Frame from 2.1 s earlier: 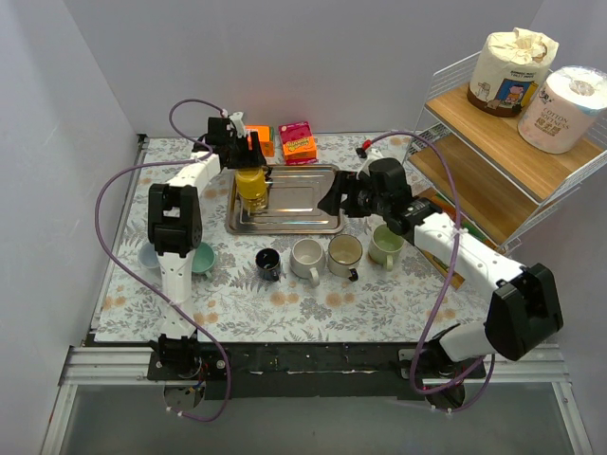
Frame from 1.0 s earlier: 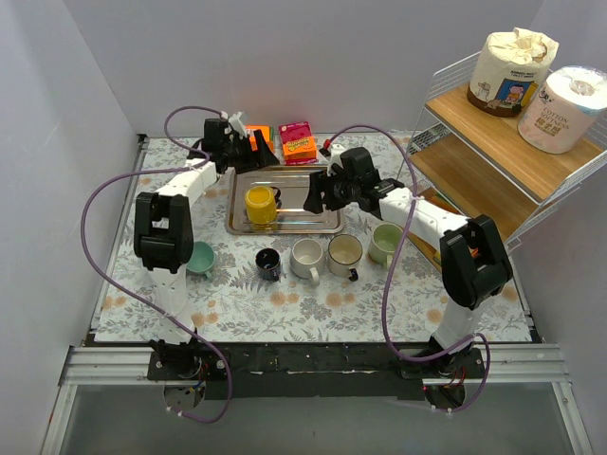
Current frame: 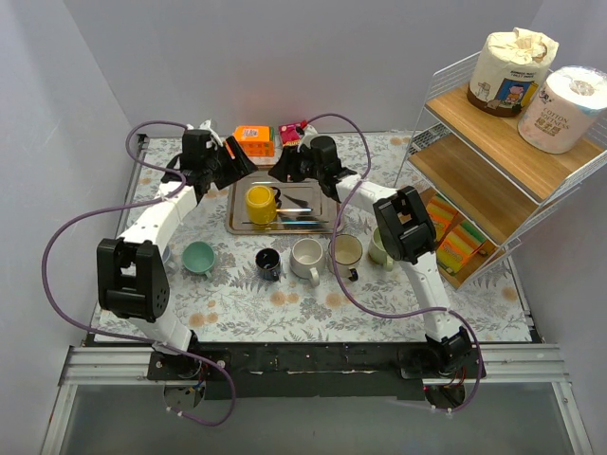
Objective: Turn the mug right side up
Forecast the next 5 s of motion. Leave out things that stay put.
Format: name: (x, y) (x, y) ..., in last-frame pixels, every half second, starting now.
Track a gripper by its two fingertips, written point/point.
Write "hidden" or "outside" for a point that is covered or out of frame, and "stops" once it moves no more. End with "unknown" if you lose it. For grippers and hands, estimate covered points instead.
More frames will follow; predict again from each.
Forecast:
robot's left gripper: (240, 177)/(256, 168) (240, 198)/(257, 189) (239, 205)/(255, 197) (238, 204)/(255, 195) (237, 203)/(254, 195) (235, 206)/(253, 198) stops
robot's right gripper: (270, 172)/(282, 170) (272, 183)/(282, 180) (280, 203)/(289, 200) (270, 217)/(278, 207) (266, 210)/(274, 195) (270, 216)/(274, 198) (267, 213)/(270, 199) (269, 212)/(271, 202) (269, 210)/(272, 200) (265, 205)/(268, 196) (270, 197)/(270, 197)

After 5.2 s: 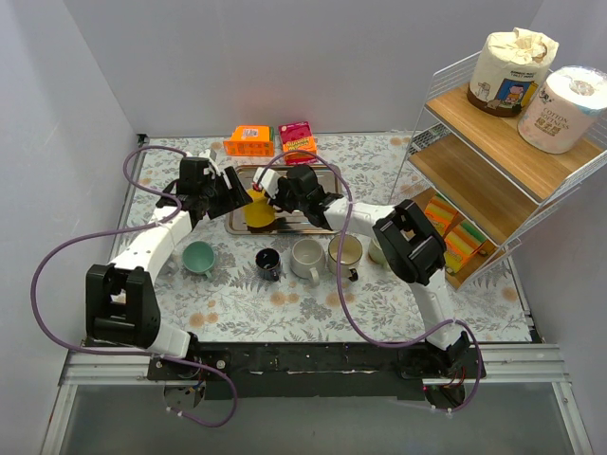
yellow mug: (259, 208) (265, 199) (269, 184) (269, 163) (265, 146) (266, 151) (268, 157) (265, 157) (263, 156) (249, 164) (239, 209)
robot's left gripper: (233, 208)/(252, 200) (232, 208)/(251, 200) (235, 207)/(254, 199) (247, 199)/(266, 192) (250, 183)/(268, 179) (248, 169)/(265, 167) (252, 179)/(270, 176) (261, 181)/(272, 179) (261, 180)/(265, 179) (247, 180)/(252, 178) (231, 238)/(236, 236)
robot's right gripper: (275, 195)/(275, 195) (282, 192)/(282, 192) (289, 189)/(289, 189) (274, 180)/(274, 180) (263, 169)/(263, 169) (269, 180)/(269, 180) (271, 181)/(271, 181) (267, 184)/(267, 184) (265, 183)/(265, 183) (266, 181)/(273, 191) (300, 181)/(311, 189)

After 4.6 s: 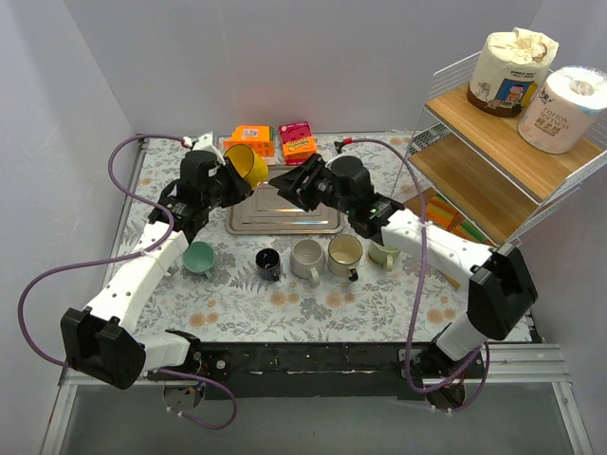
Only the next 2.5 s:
yellow mug: (246, 166) (237, 220) (236, 250) stops
robot's left gripper: (244, 187)/(249, 185) (230, 248)/(235, 246) (234, 268)/(238, 266) (231, 275)/(244, 269) (219, 223)/(251, 205) (155, 157)/(193, 137)
robot's right gripper: (272, 181)/(279, 190) (302, 185)/(314, 192) (312, 192)/(324, 198) (318, 194)/(331, 201) (335, 191)/(357, 198) (407, 169)/(440, 171)

